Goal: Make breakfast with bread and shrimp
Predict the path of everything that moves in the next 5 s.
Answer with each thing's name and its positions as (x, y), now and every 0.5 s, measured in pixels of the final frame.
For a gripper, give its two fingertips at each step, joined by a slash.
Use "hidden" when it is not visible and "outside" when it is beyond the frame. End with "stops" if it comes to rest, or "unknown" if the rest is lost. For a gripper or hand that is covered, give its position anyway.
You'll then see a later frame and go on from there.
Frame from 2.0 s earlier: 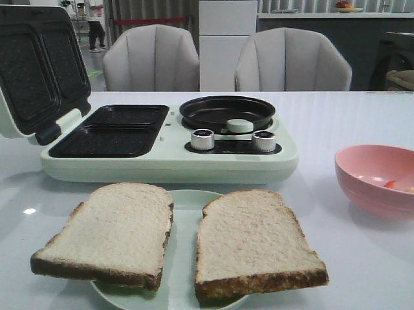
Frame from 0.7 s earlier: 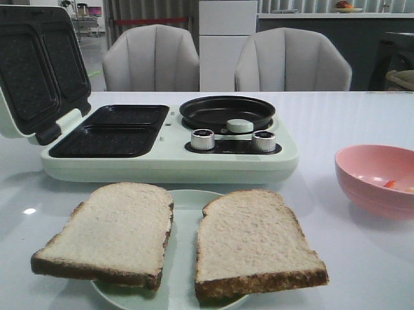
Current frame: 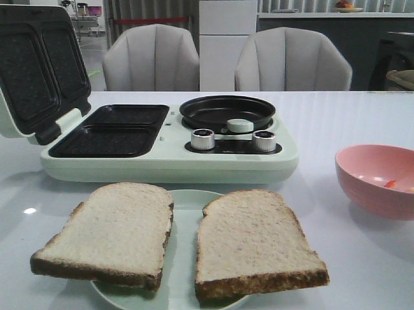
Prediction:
pale bread slice: (110, 234) (110, 234) (110, 234) (110, 234) (112, 231) (117, 225) (115, 173) (102, 63) (119, 57) (132, 76) (134, 95)
robot's left gripper: outside outside outside (20, 228)/outside (65, 234)/(44, 308) (68, 250)/(60, 280) (58, 198)/(53, 220) (34, 41)/(36, 64) (72, 34)/(75, 49) (108, 76)/(110, 86) (108, 98)/(110, 107)

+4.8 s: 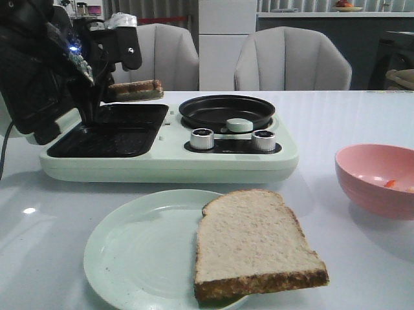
pale bread slice: (133, 91) (134, 101) (132, 107) stops
wheat bread slice: (256, 245) (256, 245) (256, 245) (256, 245) (256, 245) (256, 245) (256, 245) (256, 245) (256, 245) (254, 246) (258, 235)
robot's left gripper: (111, 90)/(112, 99) (113, 94)/(115, 112) (99, 69)/(105, 95) (72, 29)/(81, 68) outside/(18, 98) outside outside stops
robot's right gripper: outside outside outside outside outside outside outside (343, 212)/(398, 231) (266, 212)/(311, 231) (249, 228)/(292, 246) (257, 221)/(276, 230)

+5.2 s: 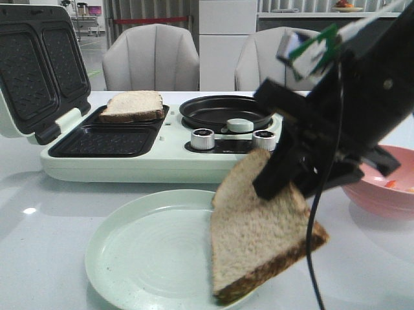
wheat bread slice: (261, 227) (170, 111) (101, 96) (107, 118) (111, 131) stops
mint green sandwich maker lid: (39, 71) (39, 71) (39, 71) (39, 71) (39, 71) (39, 71) (39, 71) (39, 71) (39, 71) (41, 70) (64, 81)
robot's left gripper: outside outside outside outside outside outside outside outside outside outside outside/(1, 29)
robot's right gripper: (257, 192)/(275, 200) (163, 51)/(178, 65) (106, 88)/(119, 98) (113, 85)/(142, 103) outside/(196, 6) (295, 9)/(336, 10) outside outside stops

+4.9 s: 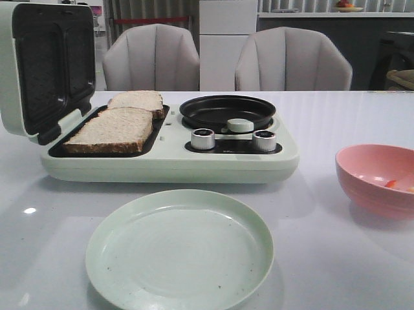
mint green sandwich maker lid: (47, 68) (109, 117) stops
pink bowl: (383, 181) (383, 181) (383, 181) (383, 181) (383, 181) (383, 181) (383, 181) (382, 173) (354, 93) (285, 19) (251, 24)
orange shrimp: (398, 187) (398, 187) (398, 187) (398, 187) (398, 187) (398, 187) (398, 187) (397, 181) (390, 130) hidden (245, 53)
robot's left gripper: outside (50, 56)/(56, 51) (116, 73)/(123, 72) (22, 102)/(30, 104) (22, 104)/(29, 106) (20, 107)/(28, 109) stops
robot's right gripper: outside outside outside outside outside outside outside outside (401, 67)/outside outside outside

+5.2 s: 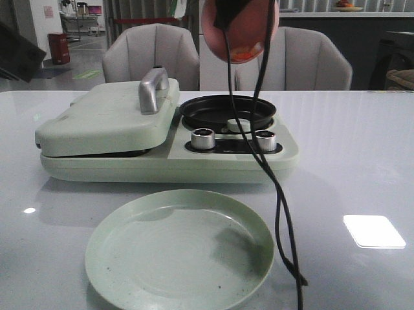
pink bowl: (240, 25) (236, 14) (235, 13) (232, 35) (244, 19) (251, 14) (295, 54) (348, 106) (390, 154) (388, 179) (387, 180)
orange shrimp: (245, 53) (240, 42) (238, 33) (235, 65) (243, 65) (215, 106) (207, 117) stops
robot's left gripper: (20, 107)/(27, 110) (25, 98)/(33, 100) (28, 94)/(36, 96) stops
robot's right gripper: outside outside outside outside outside outside outside outside outside outside (389, 66)/outside

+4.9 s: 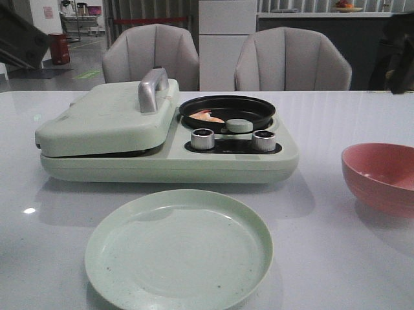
robot's left gripper: (28, 94)/(36, 95) (28, 94)/(36, 95) (28, 94)/(36, 95) outside outside outside stops
robot's right gripper: (404, 91)/outside outside outside stops

